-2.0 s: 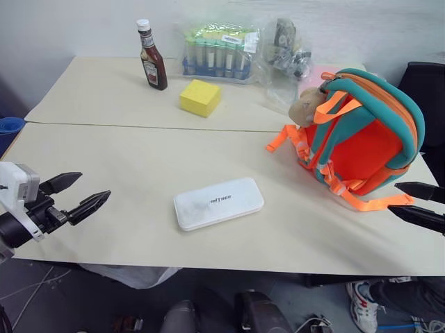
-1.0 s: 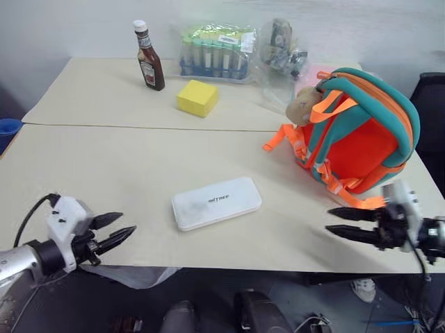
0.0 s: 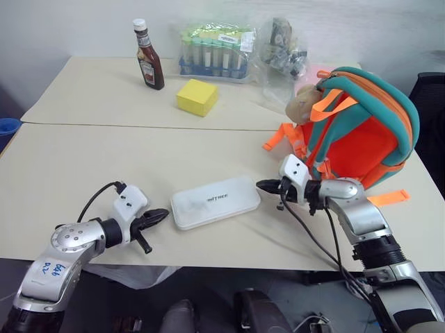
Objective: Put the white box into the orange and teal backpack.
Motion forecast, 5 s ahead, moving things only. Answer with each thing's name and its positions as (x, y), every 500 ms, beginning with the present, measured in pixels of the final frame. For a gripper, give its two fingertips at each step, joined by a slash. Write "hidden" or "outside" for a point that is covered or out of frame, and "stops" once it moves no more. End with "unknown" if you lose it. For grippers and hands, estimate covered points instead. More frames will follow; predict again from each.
white plastic box: (217, 203) (220, 200) (221, 200) (223, 199) (227, 198) (225, 201) (224, 200) (225, 194) (234, 192) (203, 144) (179, 117)
orange and teal backpack: (360, 133) (360, 133) (360, 133) (360, 133) (360, 133) (360, 133) (360, 133) (360, 133) (360, 133) (360, 133) (357, 123)
beige plush zipper charm: (306, 106) (306, 106) (306, 106) (306, 106) (306, 106) (306, 106) (306, 106) (306, 106) (306, 106) (306, 106) (312, 94)
left gripper: (168, 211)/(169, 213) (175, 199)/(175, 201) (160, 195)/(166, 198) (172, 193)/(178, 192) (194, 196)/(202, 188) (190, 201)/(197, 196) (183, 206)/(188, 204) (208, 197)/(215, 193) (210, 195)/(218, 192) (181, 153)/(185, 149) (163, 128)/(168, 127)
right gripper: (256, 183)/(257, 186) (264, 198)/(265, 200) (271, 197)/(271, 199) (267, 193)/(268, 195) (267, 191)/(268, 194) (265, 190)/(266, 193) (265, 192)/(266, 195) (266, 195)/(267, 198) (270, 198)/(271, 200) (337, 166)/(311, 180) (316, 129)/(293, 131)

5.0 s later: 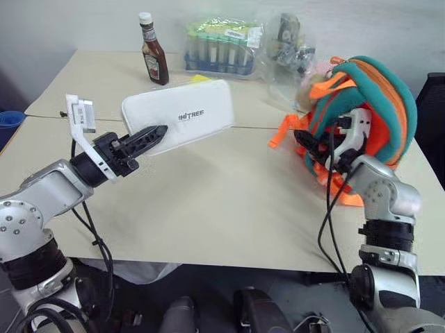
white plastic box: (179, 117) (154, 108) (176, 101) (198, 93) (220, 120) (246, 136) (282, 149) hidden hidden hidden hidden
orange and teal backpack: (357, 123) (346, 123) (334, 138) (323, 153) (326, 155) (324, 157) (313, 156) (304, 157) (306, 157) (304, 157) (286, 158)
beige plush zipper charm: (312, 94) (306, 92) (288, 124) (270, 156) (274, 164) (260, 171) (246, 168) (240, 167) (248, 163) (242, 162) (186, 165)
left gripper: (163, 128)/(168, 127) (142, 120)/(147, 119) (154, 110)/(162, 113) (166, 101)/(177, 107) (191, 118)/(197, 133) (223, 127)/(226, 145) (249, 128)/(252, 151) (232, 126)/(239, 157) (242, 142)/(249, 166) (237, 152)/(242, 168) (180, 154)/(183, 169)
right gripper: (316, 129)/(293, 131) (305, 129)/(280, 129) (322, 158)/(304, 168) (339, 187)/(327, 207) (338, 187)/(325, 208) (320, 193)/(309, 213) (299, 193)/(288, 211) (291, 194)/(280, 210) stops

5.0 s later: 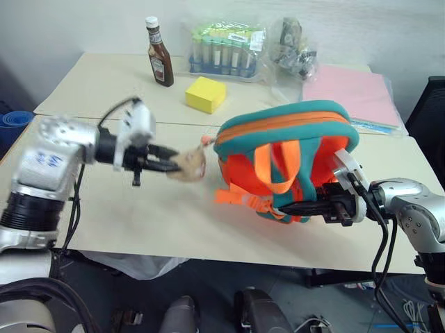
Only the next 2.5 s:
orange and teal backpack: (286, 158) (294, 157) (289, 141) (287, 140) (288, 147) (290, 153)
beige plush zipper charm: (186, 165) (211, 153) (193, 117) (195, 141) (202, 164) (203, 177)
left gripper: (180, 154)/(183, 169) (207, 144)/(208, 157) (186, 104)/(190, 119) (190, 129)/(192, 144) (199, 153)/(199, 168) (201, 164)/(202, 184)
right gripper: (289, 194)/(278, 209) (289, 191)/(278, 207) (306, 173)/(296, 182) (302, 174)/(292, 183) (289, 185)/(278, 197) (284, 196)/(273, 212)

